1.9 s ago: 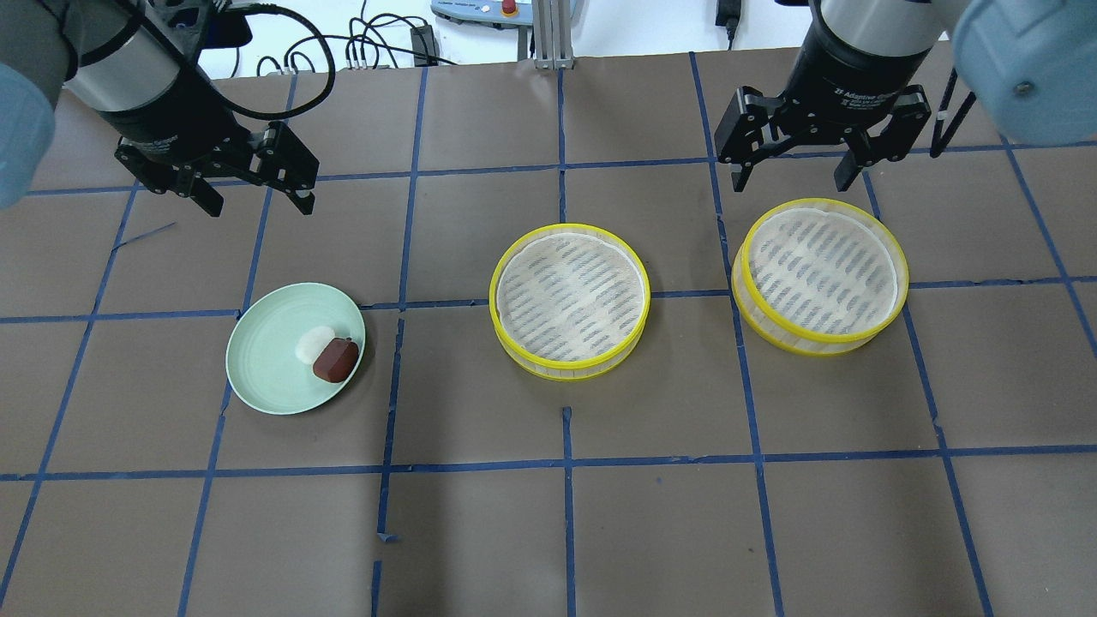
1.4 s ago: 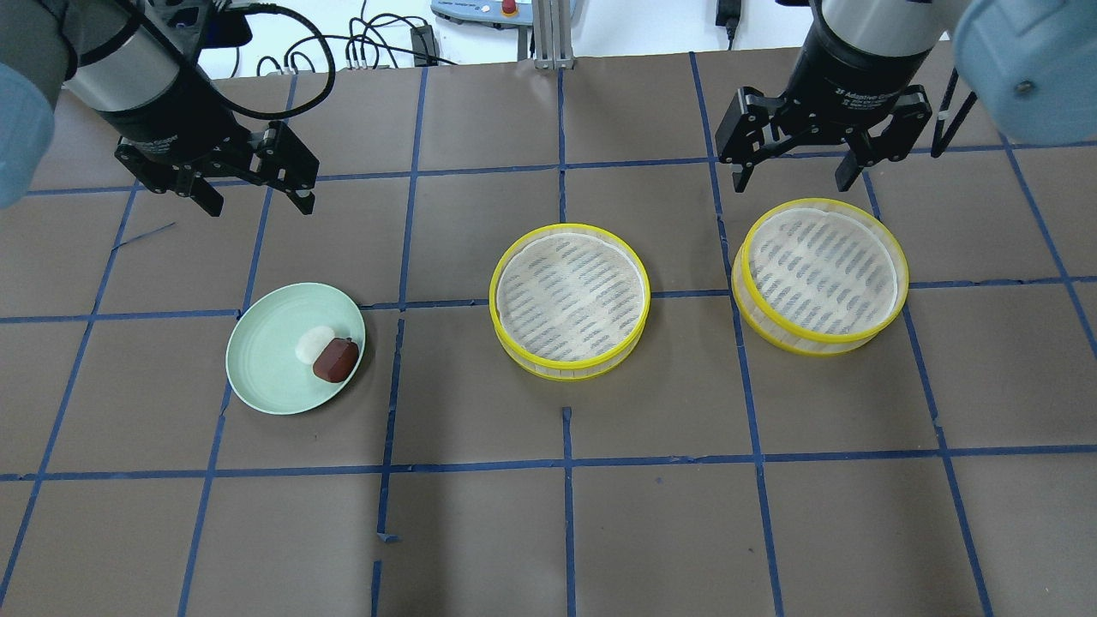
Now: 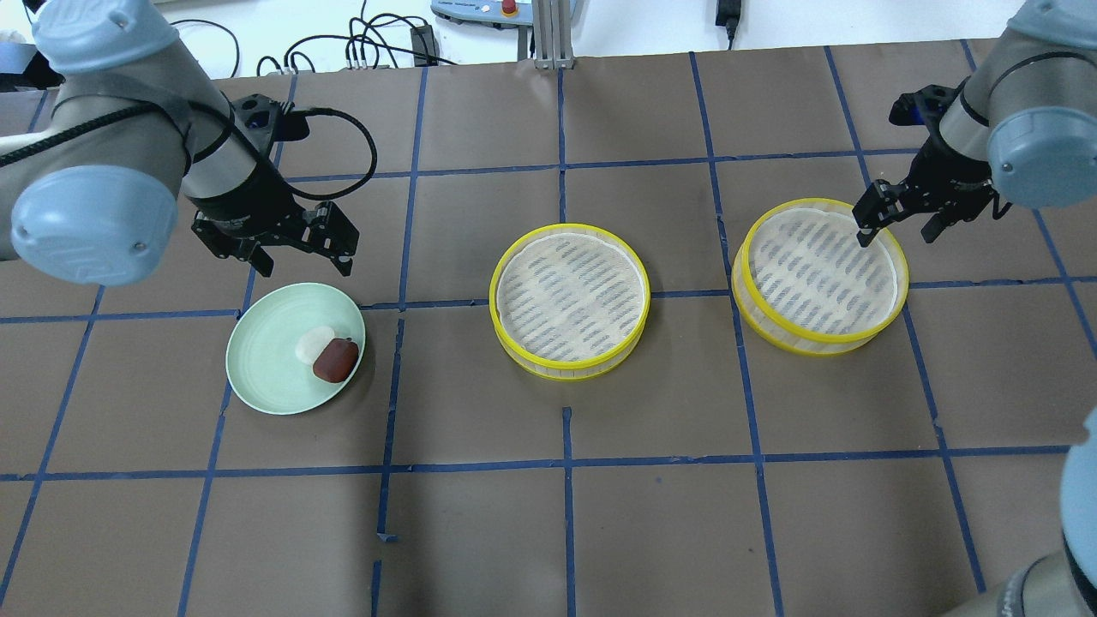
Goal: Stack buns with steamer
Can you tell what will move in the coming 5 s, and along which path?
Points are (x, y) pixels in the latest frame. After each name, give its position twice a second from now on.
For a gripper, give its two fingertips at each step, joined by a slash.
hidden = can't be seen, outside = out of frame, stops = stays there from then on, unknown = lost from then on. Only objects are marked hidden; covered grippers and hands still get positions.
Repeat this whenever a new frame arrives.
white bun: (314, 344) (314, 344) (314, 344) (314, 344) (309, 347) (303, 319) (347, 281) (443, 270) (538, 275) (566, 280) (563, 282)
yellow-rimmed steamer basket: (821, 276) (822, 276) (828, 277) (856, 248) (874, 235) (869, 237) (832, 240) (739, 246) (708, 248) stops
robot's left gripper: (274, 272)/(347, 271) (255, 305)/(324, 303) (273, 330)/(335, 326) (289, 344)/(336, 341) (310, 343)/(317, 343) (300, 314)/(305, 314) (322, 276)/(328, 276) (441, 258)/(447, 258) (542, 280)/(548, 279) (536, 282)/(574, 277) (485, 262)/(550, 258)
robot's right gripper: (863, 240)/(923, 237) (879, 265)/(919, 262) (894, 269)/(902, 268) (941, 231)/(947, 231) (956, 224)/(962, 224) (953, 226)/(959, 225) (936, 225)/(942, 224) (819, 226)/(826, 225) (788, 229)/(795, 228) stops

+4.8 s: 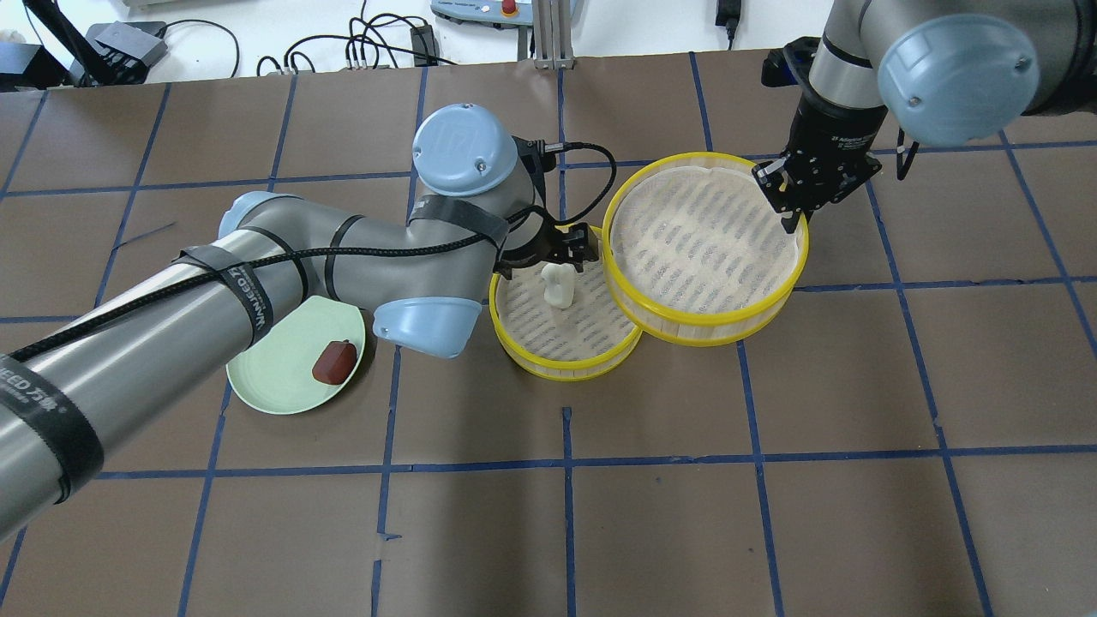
brown bun: (334, 362) (334, 362) (334, 363) (333, 364) (334, 351) (338, 318) (342, 285) (391, 247) (499, 222) (564, 252) (606, 294)
yellow-rimmed steamer basket: (704, 249) (690, 239) (644, 251) (593, 264) (565, 274) (567, 277) stops
robot's left gripper: (513, 273)/(577, 267) (407, 249)/(471, 250) (313, 304)/(376, 308) (303, 360)/(359, 361) (317, 374)/(357, 373) (332, 362)/(337, 362) (327, 309)/(331, 309) (381, 230)/(385, 229) (504, 230)/(508, 229) (557, 250)/(563, 248) (531, 251)/(591, 229)
robot's right gripper: (788, 228)/(795, 227) (775, 221)/(782, 221) (677, 236)/(683, 235) (643, 258)/(649, 257) (643, 259)/(649, 258) (648, 269)/(654, 268) (645, 262)/(672, 258) (682, 199)/(759, 193) (741, 194)/(834, 190) (765, 189)/(862, 187) (765, 193)/(864, 192)

